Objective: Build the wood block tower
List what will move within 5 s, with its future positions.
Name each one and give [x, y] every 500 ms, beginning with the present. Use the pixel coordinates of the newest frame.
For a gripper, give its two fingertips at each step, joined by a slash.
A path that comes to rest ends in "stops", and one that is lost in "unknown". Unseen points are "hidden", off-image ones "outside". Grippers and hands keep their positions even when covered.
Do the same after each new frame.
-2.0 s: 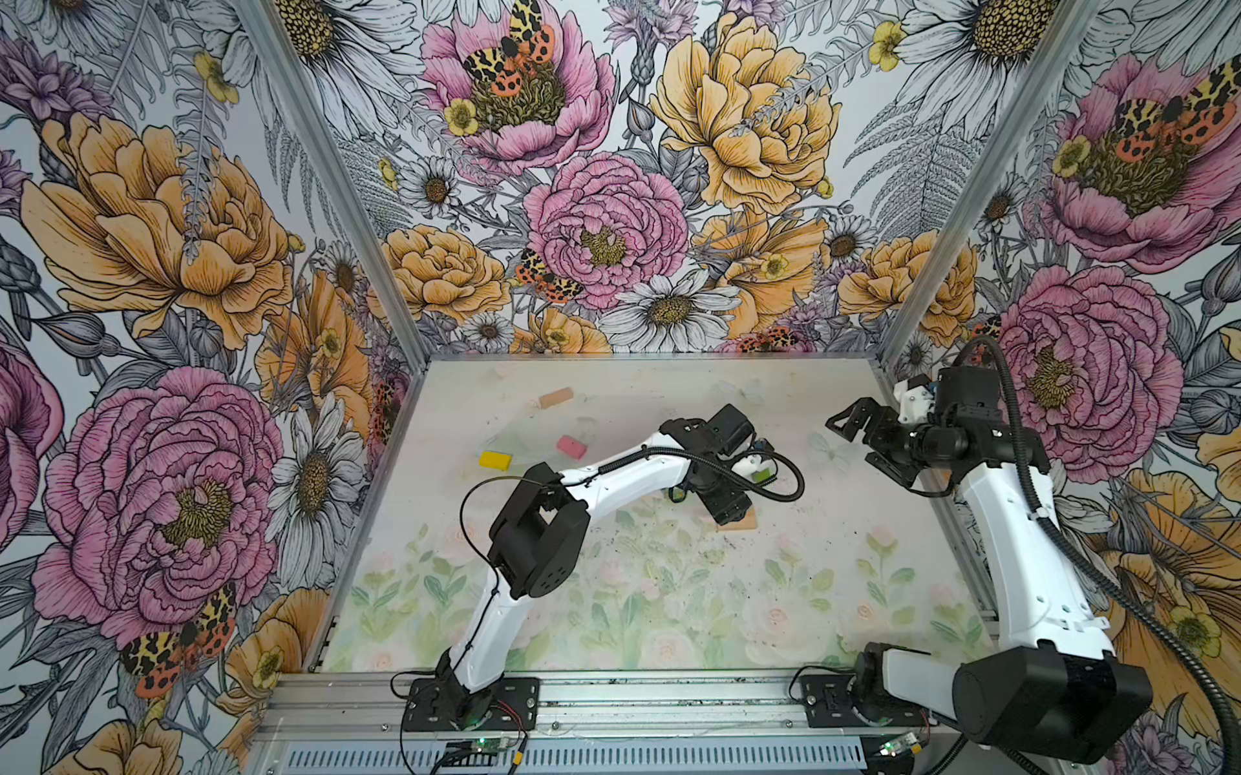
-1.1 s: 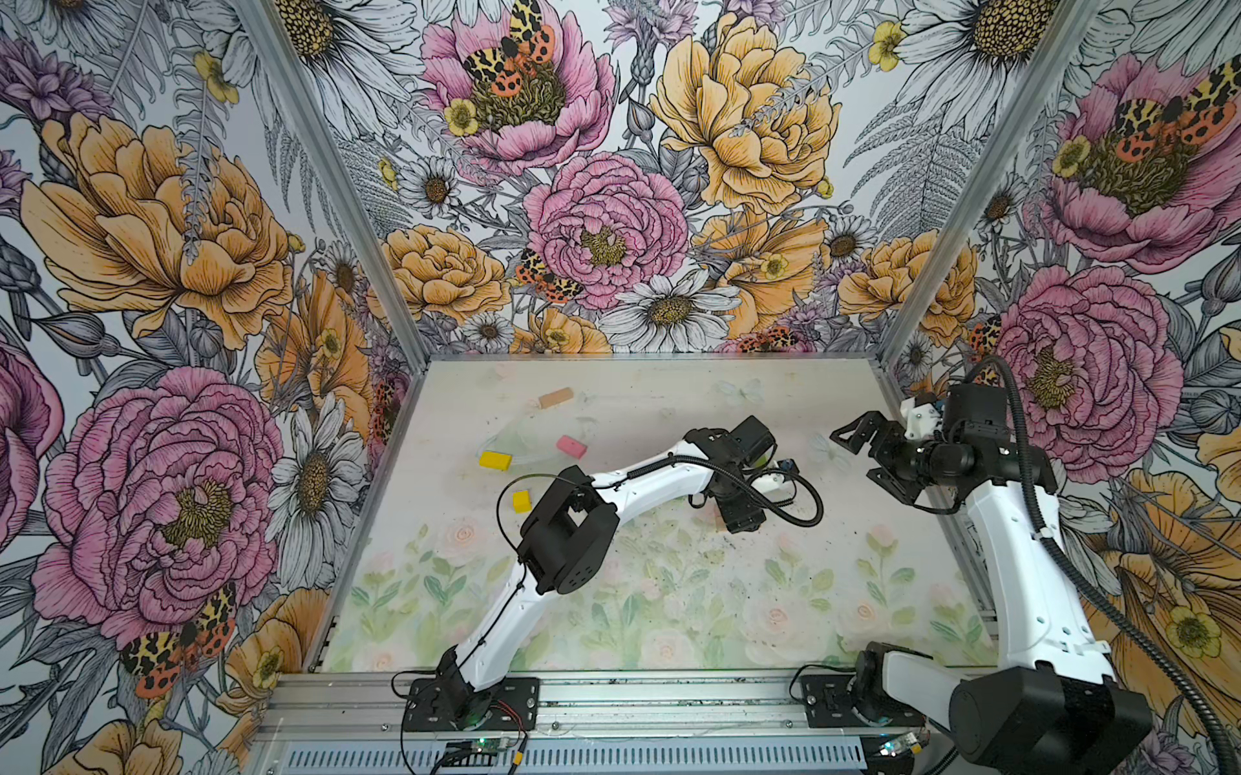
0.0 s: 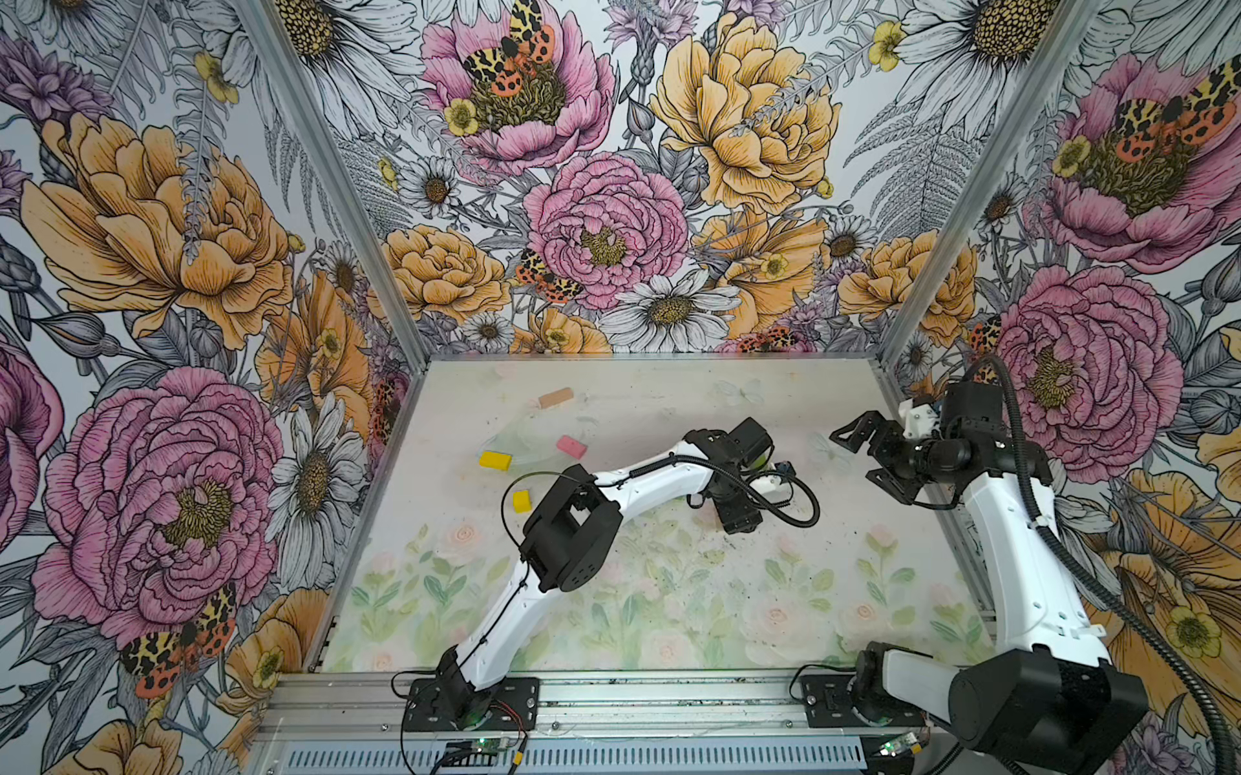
left gripper: [731, 533]/[756, 527] [730, 532]/[755, 526] [727, 531]/[752, 525] [727, 534]/[752, 528] [730, 536]/[755, 530] [733, 518]/[758, 511] [663, 470]/[681, 453] [605, 461]/[617, 430] [605, 457]/[619, 420] [607, 457]/[621, 420] [612, 446]/[627, 412]
right gripper: [830, 438]/[867, 475] [830, 438]/[867, 475] [830, 438]/[867, 475] [830, 438]/[867, 475] [830, 438]/[867, 475] [835, 429]/[871, 467] [797, 442]/[829, 463] [752, 469]/[776, 479] [731, 494]/[768, 504] [731, 508]/[768, 514] [729, 511]/[766, 515]

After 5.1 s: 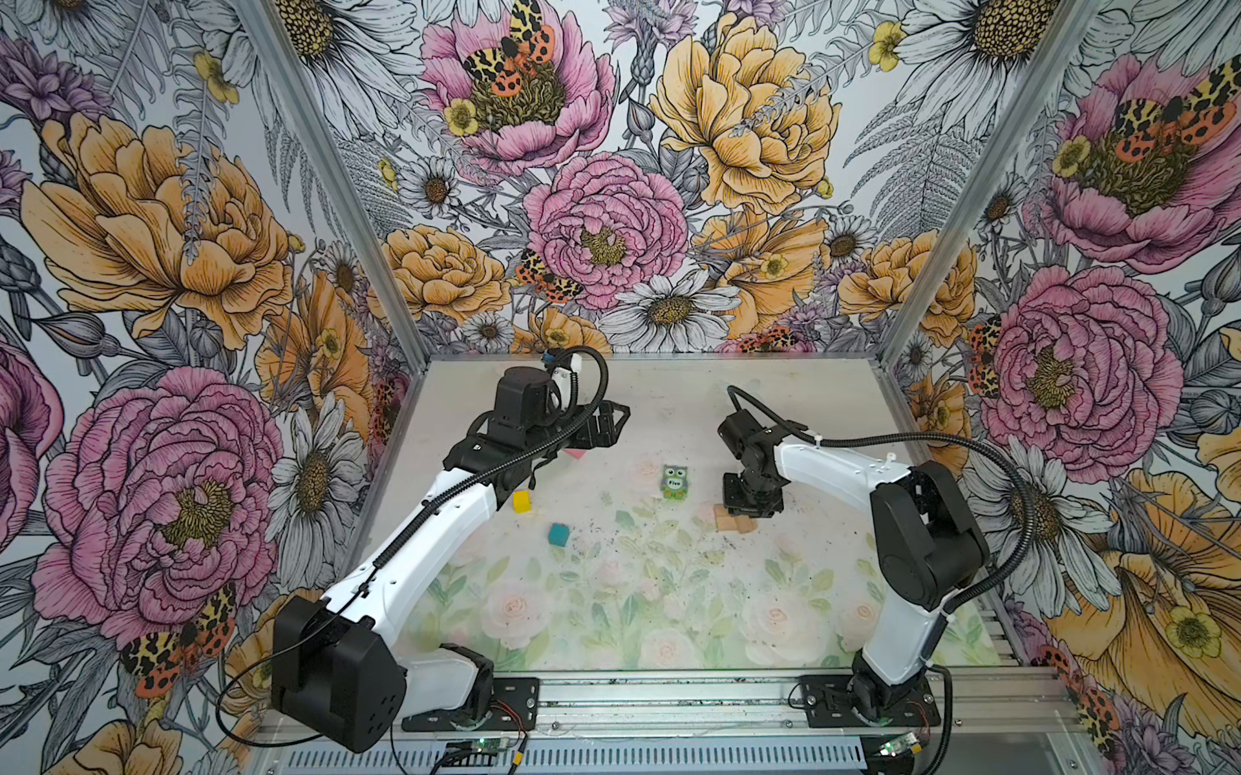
left gripper: [613, 444]/[628, 411] [611, 434]/[626, 401] [611, 432]/[626, 399] [611, 432]/[626, 399] [611, 432]/[626, 399] [612, 431]/[627, 399] [599, 415]/[615, 391] [571, 393]/[592, 379] [555, 396]/[583, 381] [547, 404]/[583, 386] [548, 406]/[584, 387]
right gripper: [729, 512]/[766, 515] [731, 510]/[760, 513] [731, 510]/[760, 513] [737, 508]/[763, 512] [738, 508]/[764, 512] [732, 507]/[765, 511] [719, 474]/[758, 479] [714, 422]/[751, 429] [726, 410]/[763, 417] [739, 401]/[777, 412] [744, 401]/[782, 413]

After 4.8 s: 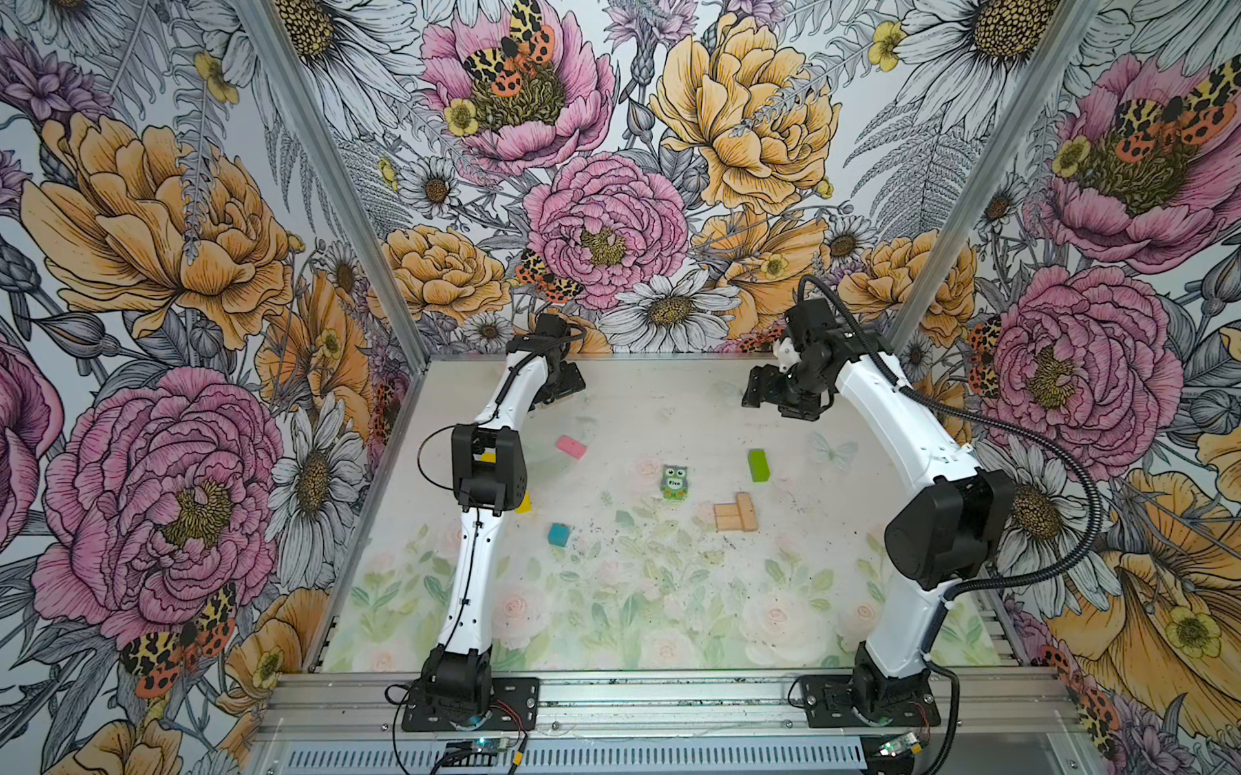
left gripper: [547, 405]/[584, 386] [549, 407]/[586, 389] [549, 407]/[586, 389] [549, 407]/[584, 390] [554, 409]/[587, 395] [569, 414]/[601, 404] [583, 419]/[614, 413] [609, 433]/[634, 424] [652, 459]/[663, 438] [654, 452]/[664, 425] [658, 437]/[667, 406]
right gripper: [743, 401]/[781, 413] [747, 401]/[783, 413] [752, 405]/[790, 417] [755, 407]/[793, 418] [757, 409]/[794, 421] [760, 416]/[798, 428] [762, 422]/[801, 434] [765, 427]/[804, 440] [768, 430]/[807, 444] [784, 422]/[820, 436] [802, 409]/[836, 425]

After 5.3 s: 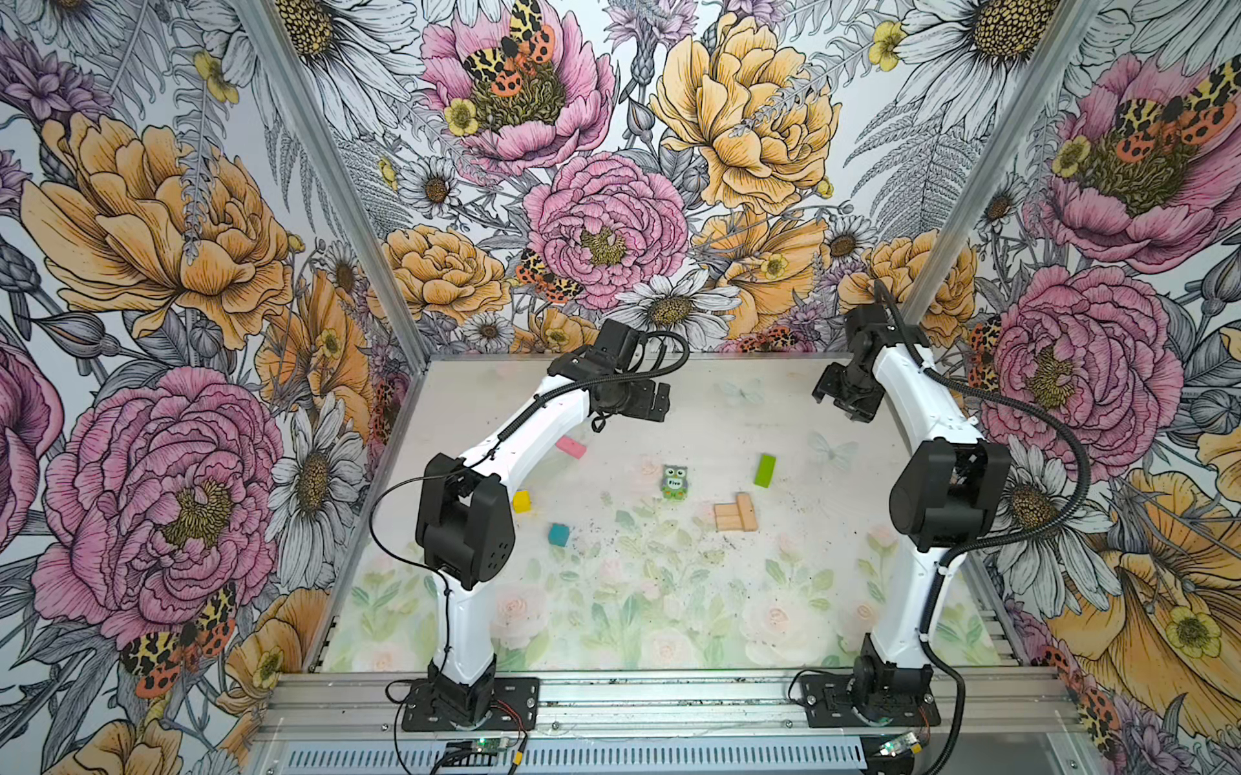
left gripper: [661, 420]/[669, 389] [679, 403]/[686, 374] [672, 395]/[679, 367] [664, 388]/[670, 362] [657, 388]/[663, 362] [650, 394]/[657, 367] [639, 396]/[645, 369] [633, 389]/[637, 362] [634, 403]/[639, 376] [630, 407]/[634, 380] [624, 407]/[627, 381]
right gripper: [814, 397]/[847, 415] [842, 384]/[875, 407] [838, 389]/[867, 414] [836, 393]/[861, 418] [837, 392]/[861, 419] [833, 388]/[857, 420] [828, 386]/[852, 418] [825, 386]/[848, 418] [833, 395]/[855, 428] stops

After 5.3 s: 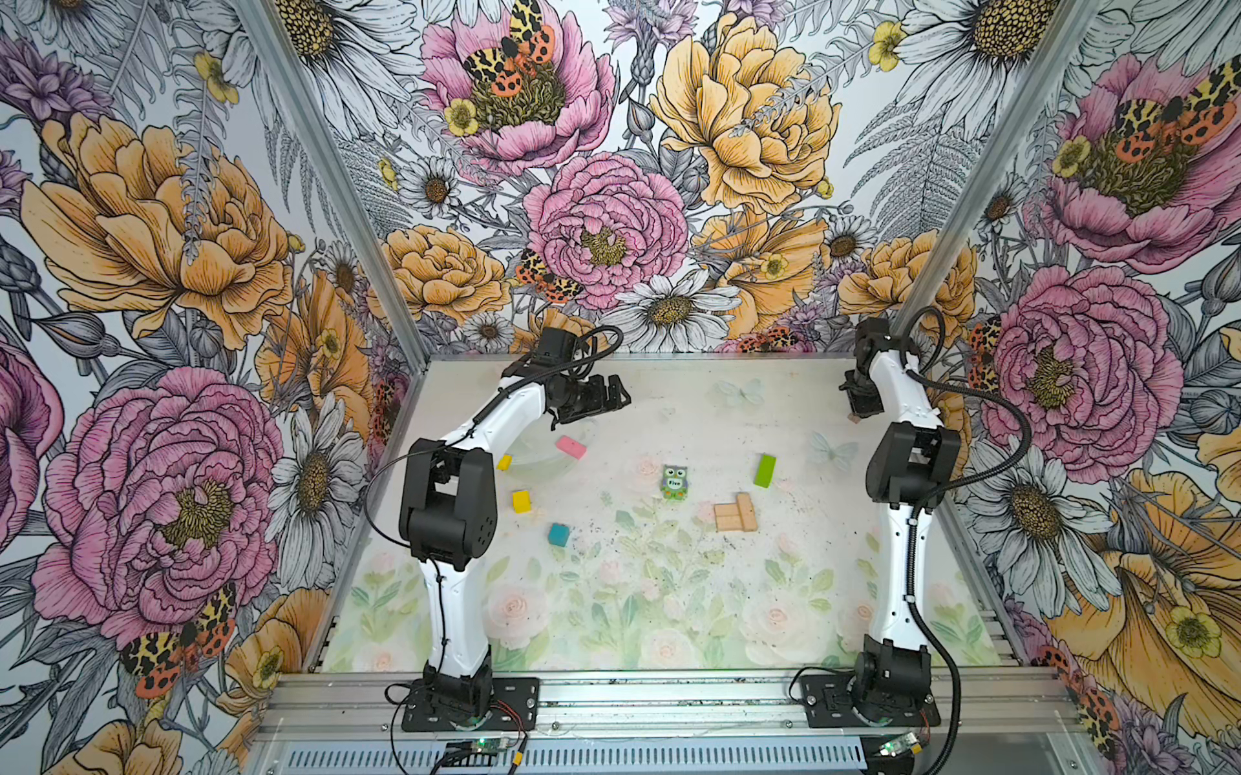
left gripper: [620, 407]/[622, 382] [622, 401]/[622, 376] [646, 397]/[646, 370] [659, 405]/[659, 378] [669, 403]/[671, 376] [663, 420]/[665, 391] [642, 411]/[644, 383] [632, 414]/[633, 386] stops
right gripper: [844, 389]/[857, 417] [859, 384]/[878, 415] [849, 397]/[869, 426] [830, 364]/[855, 395] [842, 358]/[869, 391] [845, 380]/[873, 411] [838, 392]/[863, 423] [840, 393]/[863, 424] stops

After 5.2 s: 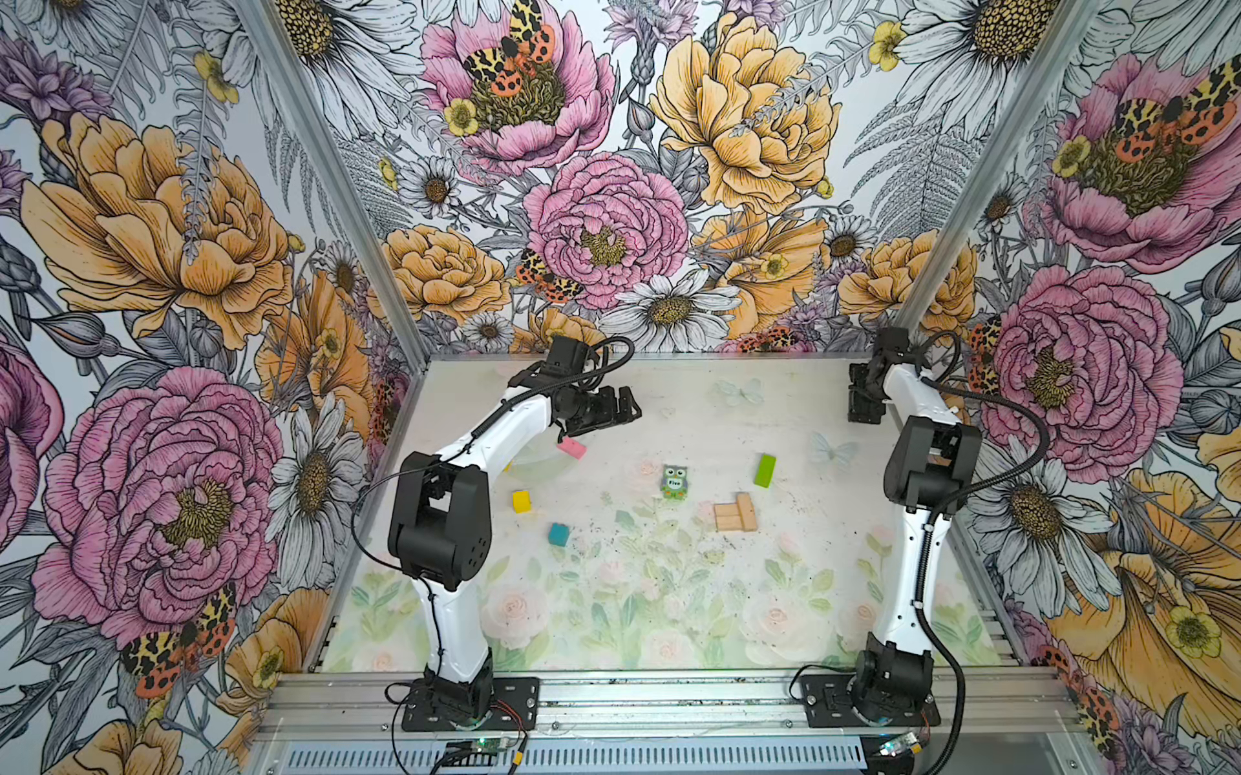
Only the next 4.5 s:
left gripper: [632, 420]/[632, 391] [633, 421]/[634, 392] [635, 422]/[636, 393] [636, 422]/[638, 393] [633, 409]/[633, 378] [642, 411]/[644, 380] [661, 412]/[663, 381] [646, 410]/[647, 377] [649, 408]/[651, 376] [659, 407]/[661, 376]
right gripper: [851, 393]/[855, 420] [853, 393]/[857, 421] [855, 393]/[859, 422] [857, 393]/[861, 422] [845, 334]/[871, 365] [854, 370]/[875, 386] [822, 370]/[851, 386] [818, 372]/[850, 388] [832, 384]/[861, 397] [836, 395]/[865, 409]

